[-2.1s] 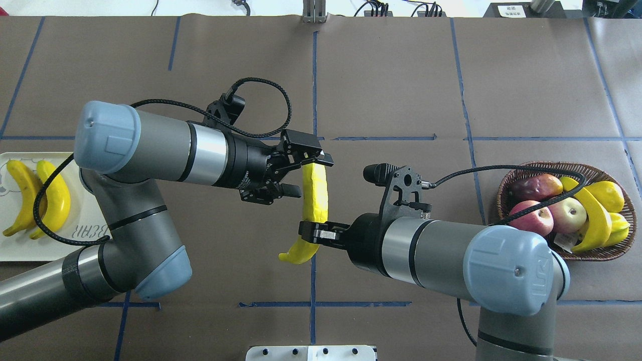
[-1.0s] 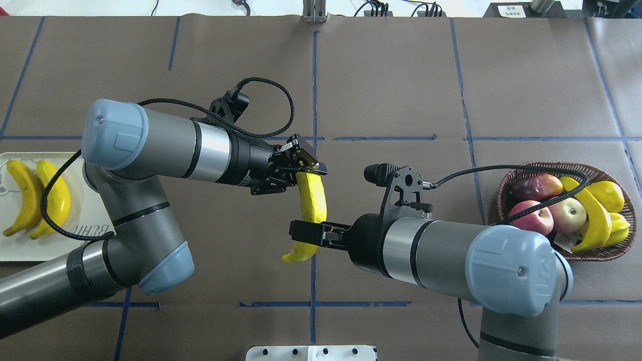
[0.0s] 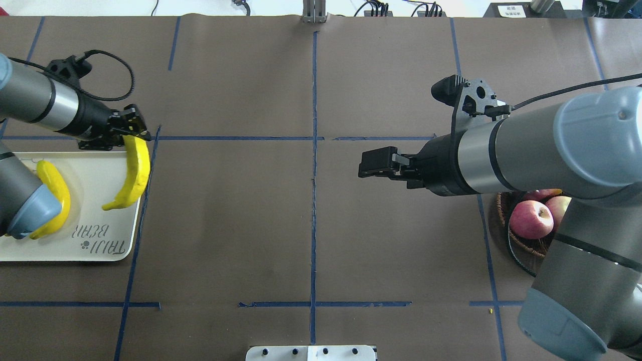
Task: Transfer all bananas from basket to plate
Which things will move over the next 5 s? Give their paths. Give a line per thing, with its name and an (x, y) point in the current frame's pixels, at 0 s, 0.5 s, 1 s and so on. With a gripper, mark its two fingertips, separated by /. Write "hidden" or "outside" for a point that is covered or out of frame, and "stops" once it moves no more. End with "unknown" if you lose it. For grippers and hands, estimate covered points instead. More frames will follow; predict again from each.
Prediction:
yellow banana: (134, 174) (93, 188) (79, 194) stops
yellow banana: hidden (594, 214) (594, 214) (594, 214) (594, 214) (594, 214) (594, 214) (594, 214) (593, 214) (596, 210) (575, 191)
robot's left gripper: (143, 144)/(155, 137) (84, 163)/(97, 157) (69, 169)/(84, 162) (54, 171)/(90, 156) (73, 161)/(108, 146) (87, 159)/(121, 141) stops
robot's right gripper: (360, 172)/(404, 183) (382, 161)/(426, 171) (390, 158)/(434, 167) (432, 159)/(475, 163) (517, 177)/(559, 177) (578, 201)/(616, 211) (596, 211)/(624, 229) (599, 214)/(627, 231) (586, 220)/(616, 236) (587, 227)/(601, 235) (608, 207)/(618, 214)

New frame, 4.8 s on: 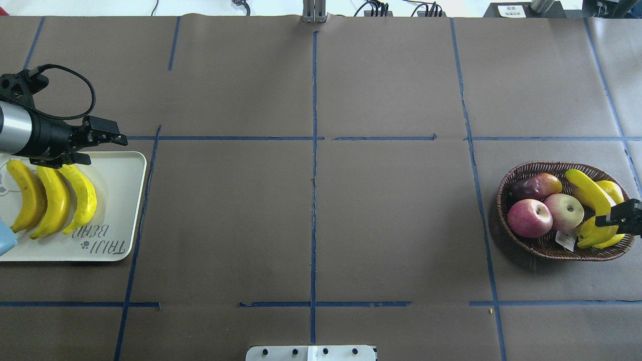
yellow banana: (599, 207) (544, 170) (489, 133) (386, 128) (342, 144) (323, 155) (316, 161) (316, 164) (316, 164) (310, 159) (271, 156)
robot's left gripper: (90, 159)/(124, 142) (96, 158)/(130, 140) (128, 149)/(160, 129) (196, 147)/(226, 118) (244, 156)/(273, 120) (276, 158)/(304, 121) (283, 155)/(311, 119) (298, 157)/(325, 123) (308, 149)/(320, 134) (305, 139)/(315, 126) (253, 139)/(263, 130)
robot's right gripper: (596, 221)/(607, 228) (602, 183)/(612, 189) (496, 146)/(506, 150) (381, 146)/(393, 149) (326, 174)/(340, 175) (312, 180)/(327, 181) (312, 183)/(326, 183) (310, 186)/(325, 186) (310, 186)/(325, 186) (304, 188)/(343, 188) (329, 172)/(371, 175)

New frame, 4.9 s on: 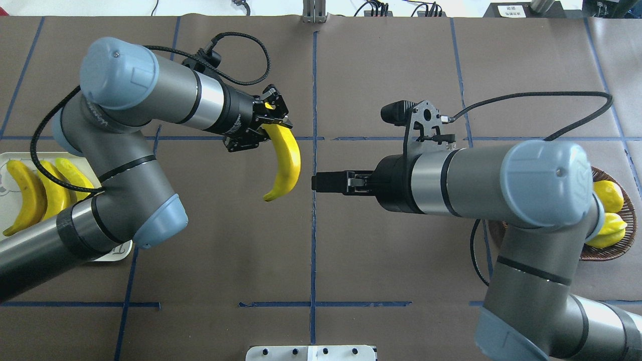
yellow banana: (285, 154) (184, 167) (120, 187) (112, 187) stops
robot's left gripper: (265, 138)/(276, 128) (175, 145)/(187, 139) (117, 171)/(129, 166) (91, 176)/(118, 166) (72, 159)/(111, 145) outside/(36, 112) outside outside outside outside outside
robot's right gripper: (322, 177)/(363, 179) (367, 142)/(410, 148) (379, 134)/(422, 140) (383, 131)/(425, 137) (440, 118)/(483, 118) (549, 102)/(590, 94) (633, 100)/outside outside outside outside outside

